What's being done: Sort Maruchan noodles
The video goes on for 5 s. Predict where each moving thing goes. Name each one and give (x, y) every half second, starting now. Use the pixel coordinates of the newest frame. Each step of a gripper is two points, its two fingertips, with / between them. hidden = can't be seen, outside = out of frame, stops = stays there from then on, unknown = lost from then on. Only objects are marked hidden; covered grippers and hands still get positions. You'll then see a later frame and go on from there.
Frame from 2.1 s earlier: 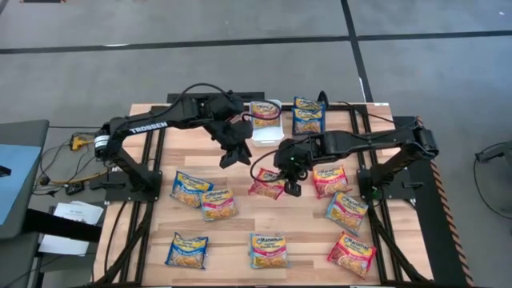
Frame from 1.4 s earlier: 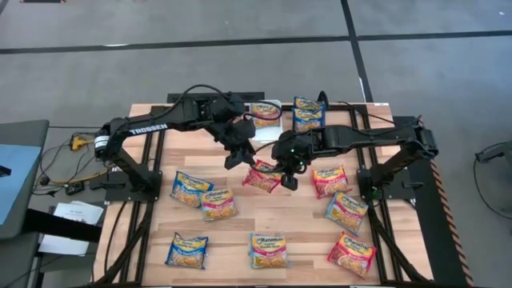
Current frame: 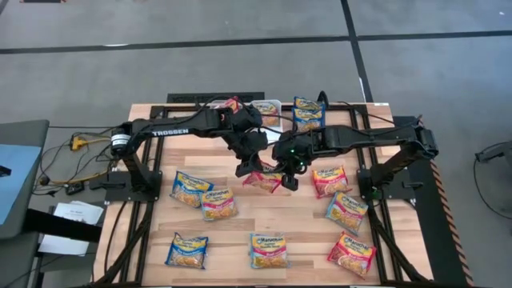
red noodle packet: (263, 176) (260, 177) (251, 166) (241, 140) (232, 118) (226, 115) (227, 115) (227, 118) (227, 120) stops
robot's left gripper: (263, 169)/(263, 170) (258, 170)/(258, 170) (248, 159)/(248, 159) (237, 134)/(237, 134) (225, 113)/(225, 113) (219, 112)/(219, 112) (222, 115)/(222, 115) (221, 115)/(221, 115) (220, 115)/(223, 119) (215, 110)/(221, 116) (213, 107)/(218, 110)
robot's right gripper: (274, 172)/(274, 171) (274, 175)/(275, 167) (279, 171)/(279, 160) (293, 163)/(293, 152) (296, 174)/(297, 163) (295, 175)/(296, 164) (295, 175)/(297, 165) (295, 175)/(297, 165) (295, 175)/(297, 165) (295, 175)/(297, 165) (303, 175)/(305, 165)

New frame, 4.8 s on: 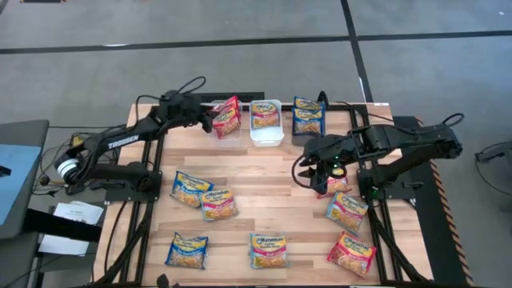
light blue and pink noodle packet: (269, 250) (269, 250) (269, 250) (269, 250) (269, 250) (269, 250) (269, 250) (272, 249) (272, 246) (269, 237) (265, 229)
robot's left gripper: (214, 107)/(220, 112) (218, 113)/(221, 118) (229, 142)/(230, 148) (231, 172)/(230, 179) (231, 178)/(230, 186) (231, 178)/(230, 186) (231, 178)/(231, 186) (231, 178)/(231, 186) (231, 177)/(231, 185) (231, 174)/(231, 182) (232, 170)/(232, 177)
robot's right gripper: (298, 176)/(300, 165) (308, 183)/(309, 173) (303, 206)/(303, 195) (289, 231)/(288, 216) (278, 246)/(275, 231) (272, 247)/(271, 233) (271, 246)/(270, 232) (273, 245)/(272, 232) (273, 239)/(273, 237) (272, 235)/(272, 235) (268, 226)/(268, 226)

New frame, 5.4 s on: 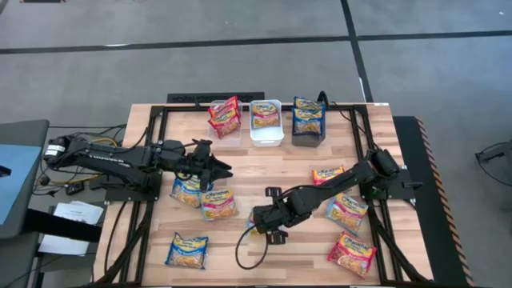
light blue and pink noodle packet: (262, 222) (260, 206) (260, 191) (260, 177) (255, 169) (251, 164) (248, 167) (246, 168) (245, 167) (245, 166) (250, 151)
robot's left gripper: (232, 167)/(233, 174) (232, 152)/(234, 159) (238, 154)/(240, 161) (241, 161)/(242, 167) (241, 161)/(242, 168) (241, 160)/(242, 168) (241, 160)/(242, 167) (242, 163)/(242, 171) (243, 164)/(242, 167) (243, 165)/(242, 166) (241, 142)/(242, 145)
robot's right gripper: (265, 217)/(265, 217) (264, 202)/(264, 202) (267, 184)/(267, 184) (265, 172)/(265, 172) (259, 164)/(259, 164) (254, 161)/(254, 161) (252, 167)/(252, 167) (248, 162)/(248, 161) (248, 162)/(248, 162) (248, 164)/(249, 158) (255, 143)/(256, 131)

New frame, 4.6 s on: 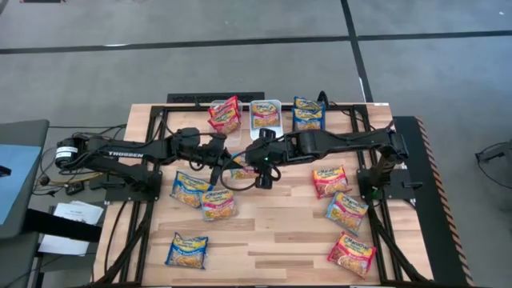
light blue and pink noodle packet: (245, 166) (251, 147) (257, 128) (263, 114) (263, 114) (264, 114) (264, 116) (265, 123) stops
robot's left gripper: (243, 164)/(243, 166) (240, 134)/(240, 137) (243, 117)/(243, 118) (260, 106)/(260, 107) (260, 110)/(261, 111) (260, 113)/(260, 114) (260, 113)/(260, 114) (259, 114)/(261, 118) (256, 106)/(259, 110) (243, 104)/(246, 108) (222, 126)/(224, 132)
robot's right gripper: (249, 164)/(250, 156) (257, 135)/(258, 124) (275, 123)/(278, 113) (286, 125)/(289, 115) (302, 114)/(305, 104) (304, 116)/(307, 105) (304, 115)/(307, 105) (304, 116)/(307, 105) (305, 117)/(309, 106) (310, 123)/(313, 113) (318, 141)/(321, 131)

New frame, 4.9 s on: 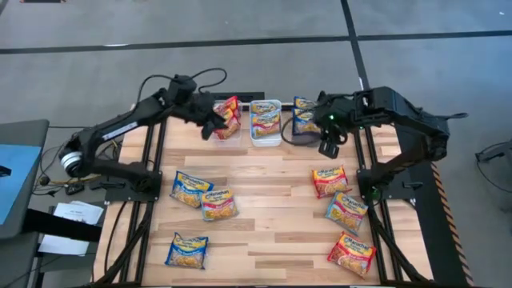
robot's left gripper: (227, 120)/(229, 126) (208, 145)/(210, 151) (197, 155)/(200, 161) (198, 162)/(199, 169) (196, 170)/(196, 177) (192, 177)/(192, 183) (190, 179)/(190, 185) (197, 181)/(197, 185) (196, 183)/(196, 183) (199, 174)/(199, 174) (199, 172)/(199, 172)
robot's right gripper: (317, 137)/(320, 127) (317, 158)/(320, 148) (312, 182)/(313, 171) (309, 188)/(310, 177) (308, 187)/(309, 176) (307, 187)/(308, 176) (307, 187)/(308, 176) (307, 187)/(308, 176) (305, 187)/(306, 176) (304, 179)/(305, 169) (300, 177)/(302, 167)

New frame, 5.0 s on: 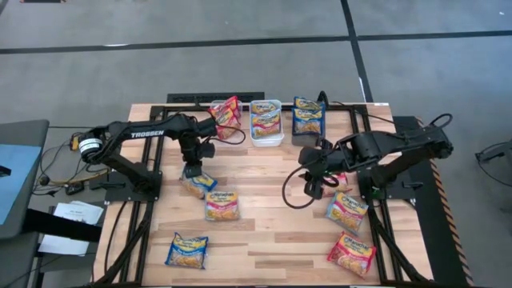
dark blue noodle packet: (198, 183) (198, 181) (199, 180) (199, 180) (200, 180) (199, 182) (197, 184) (200, 178) (214, 169) (227, 164) (230, 165)
robot's left gripper: (199, 172)/(199, 172) (198, 170)/(198, 170) (199, 168)/(199, 168) (201, 168)/(201, 172) (207, 163)/(206, 169) (203, 174)/(202, 179) (200, 182)/(200, 182) (197, 176)/(197, 176) (217, 158)/(217, 159) (225, 161)/(225, 161) (228, 163)/(228, 163)
robot's right gripper: (300, 177)/(302, 167) (285, 180)/(288, 171) (280, 180)/(283, 171) (282, 182)/(284, 173) (282, 183)/(284, 173) (282, 184)/(285, 174) (283, 184)/(286, 174) (285, 182)/(286, 176) (290, 182)/(292, 176) stops

